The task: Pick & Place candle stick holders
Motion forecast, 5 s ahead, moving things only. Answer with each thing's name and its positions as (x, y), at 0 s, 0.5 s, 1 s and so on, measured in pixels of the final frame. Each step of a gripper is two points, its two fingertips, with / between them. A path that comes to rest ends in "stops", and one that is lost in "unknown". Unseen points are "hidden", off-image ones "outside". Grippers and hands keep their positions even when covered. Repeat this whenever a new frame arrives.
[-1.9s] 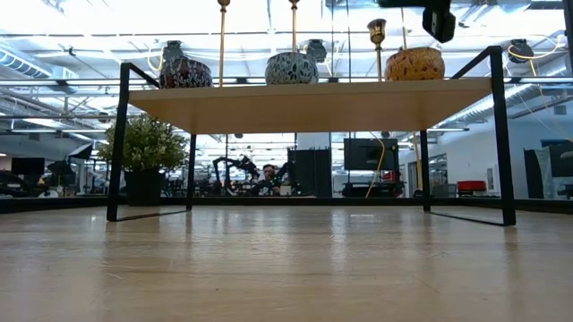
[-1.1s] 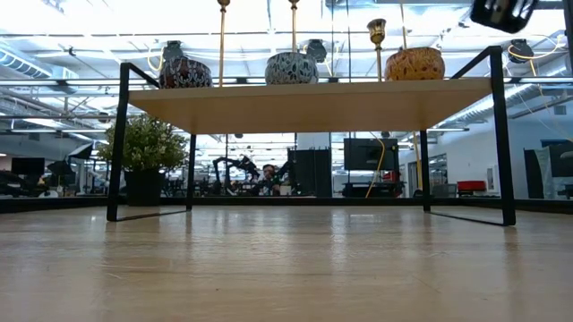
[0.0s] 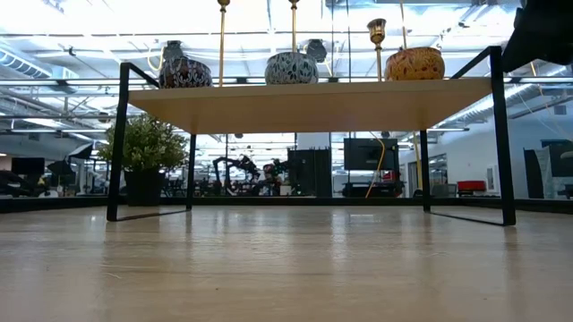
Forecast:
robot's right gripper: (507, 65)/(507, 65) (497, 65)/(497, 65) (491, 72)/(491, 72) (487, 75)/(487, 75) (488, 80)/(488, 80) (488, 84)/(488, 84) (487, 84)/(487, 84) (486, 81)/(486, 81) (489, 82)/(489, 82) (483, 56)/(483, 56) (465, 27)/(465, 27)

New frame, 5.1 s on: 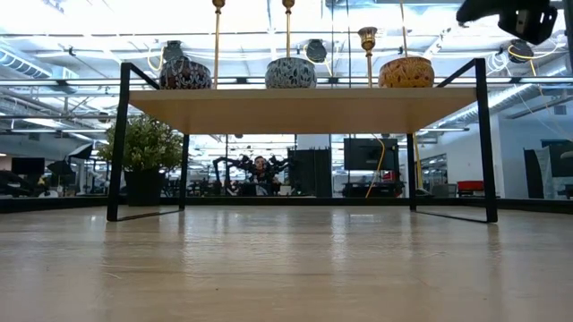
robot's left gripper: outside outside outside (124, 6)/(124, 6) (89, 59)/(89, 59) (112, 71)/(112, 71) (133, 75)/(133, 75) (139, 76)/(139, 76) (135, 77)/(135, 77) (122, 57)/(122, 57) (137, 28)/(137, 28)
robot's right gripper: (461, 17)/(461, 17) outside outside outside outside outside outside outside outside outside outside

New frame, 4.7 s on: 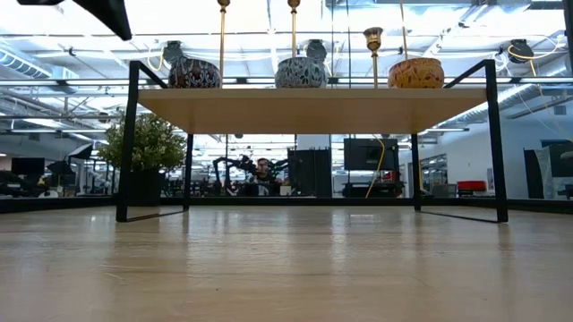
robot's left gripper: (128, 45)/(128, 45) (140, 21)/(140, 21) (134, 10)/(134, 10) outside outside outside outside outside outside (104, 2)/(104, 2) (104, 6)/(104, 6)
robot's right gripper: outside outside outside outside (406, 28)/(406, 28) (415, 58)/(415, 58) (425, 95)/(425, 95) (446, 87)/(446, 87) (453, 126)/(453, 126) (461, 130)/(461, 130) (446, 131)/(446, 131)

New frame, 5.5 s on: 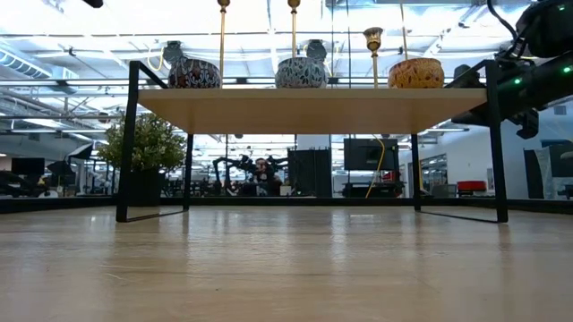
robot's left gripper: (102, 9)/(102, 9) (103, 11)/(104, 10) (103, 11)/(104, 10) (103, 10)/(103, 10) (103, 10)/(103, 10) (103, 10)/(103, 10) (107, 10)/(107, 10) (110, 9)/(110, 8) (104, 6)/(104, 6) outside outside
robot's right gripper: (451, 120)/(451, 120) (453, 125)/(453, 125) (442, 126)/(442, 126) (444, 133)/(444, 133) (444, 133)/(444, 133) (445, 146)/(445, 147) (436, 125)/(436, 125) (430, 92)/(430, 93) stops

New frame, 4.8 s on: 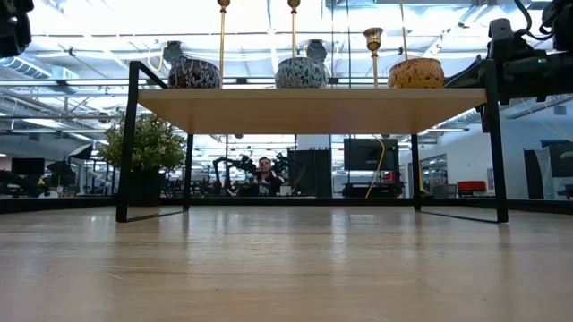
robot's left gripper: outside outside outside outside (166, 17)/(166, 17) (149, 23)/(149, 23) (152, 40)/(152, 40) (151, 70)/(151, 70) (151, 87)/(151, 87) (144, 109)/(143, 109) (144, 117)/(144, 116)

